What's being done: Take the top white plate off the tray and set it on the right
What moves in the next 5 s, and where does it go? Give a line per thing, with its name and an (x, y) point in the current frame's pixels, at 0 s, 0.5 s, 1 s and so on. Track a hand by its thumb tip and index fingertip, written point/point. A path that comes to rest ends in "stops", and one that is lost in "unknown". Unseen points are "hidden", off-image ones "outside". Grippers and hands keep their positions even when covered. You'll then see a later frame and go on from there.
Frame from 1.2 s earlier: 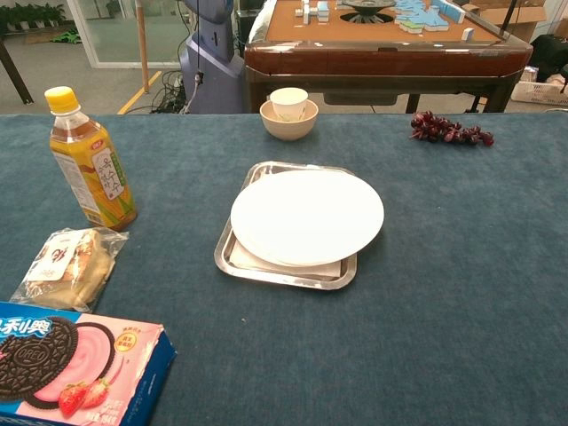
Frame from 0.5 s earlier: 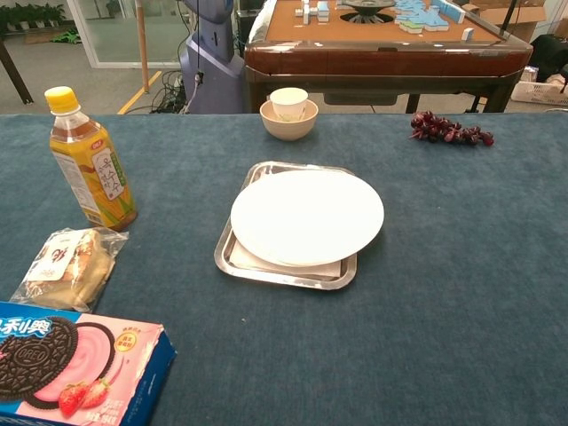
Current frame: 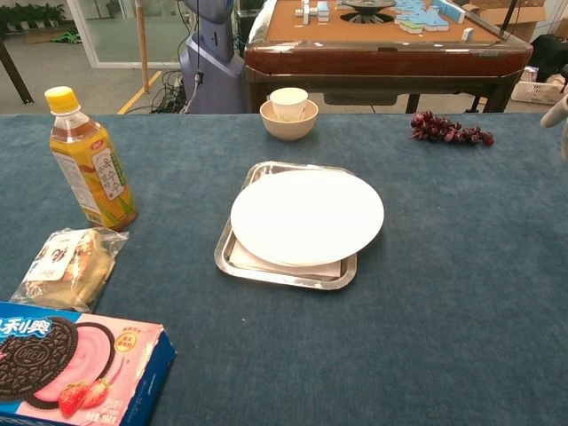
white paper plate: (307, 217) (307, 217) (307, 217) (307, 217) (307, 217) (305, 216) (301, 211) (297, 204) (294, 201) (290, 199) (293, 195)
white paper plate: (300, 221) (300, 221) (300, 221) (300, 221) (300, 221) (299, 219) (297, 215) (296, 210) (294, 207) (292, 205) (300, 204)
robot hand: (566, 213)/(566, 158) (491, 220)/(460, 171) (435, 237)/(404, 191) (404, 237)/(376, 193) (387, 234)/(361, 189) (380, 230)/(357, 186) (370, 220)/(352, 185) (362, 210)/(348, 187) (357, 211)/(346, 193) (350, 214)/(343, 200) (347, 213)/(344, 202)

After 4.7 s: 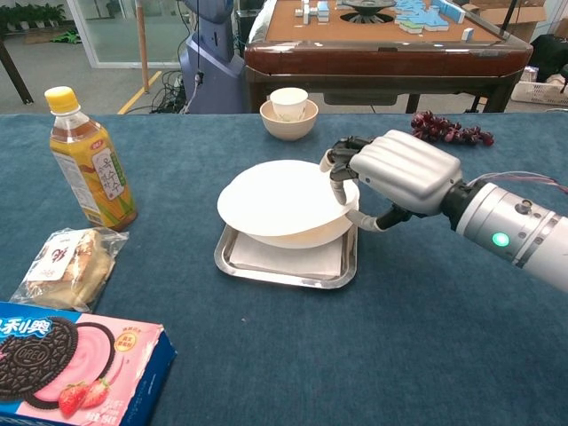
white paper plate: (288, 198) (296, 193) (293, 182) (291, 179) (296, 170) (298, 151) (359, 130) (418, 147) (447, 171) (459, 195) (461, 200)
white paper plate: (292, 205) (305, 203) stops
robot hand: (348, 214)/(343, 201) (346, 212)/(346, 203) (337, 197)/(339, 189) (331, 184)/(333, 176) (328, 165)/(331, 158) (331, 145)/(335, 139) (392, 124)/(396, 116) (448, 143)/(451, 134) (479, 176)/(474, 153) (503, 197)/(471, 149) (556, 191)/(547, 136)

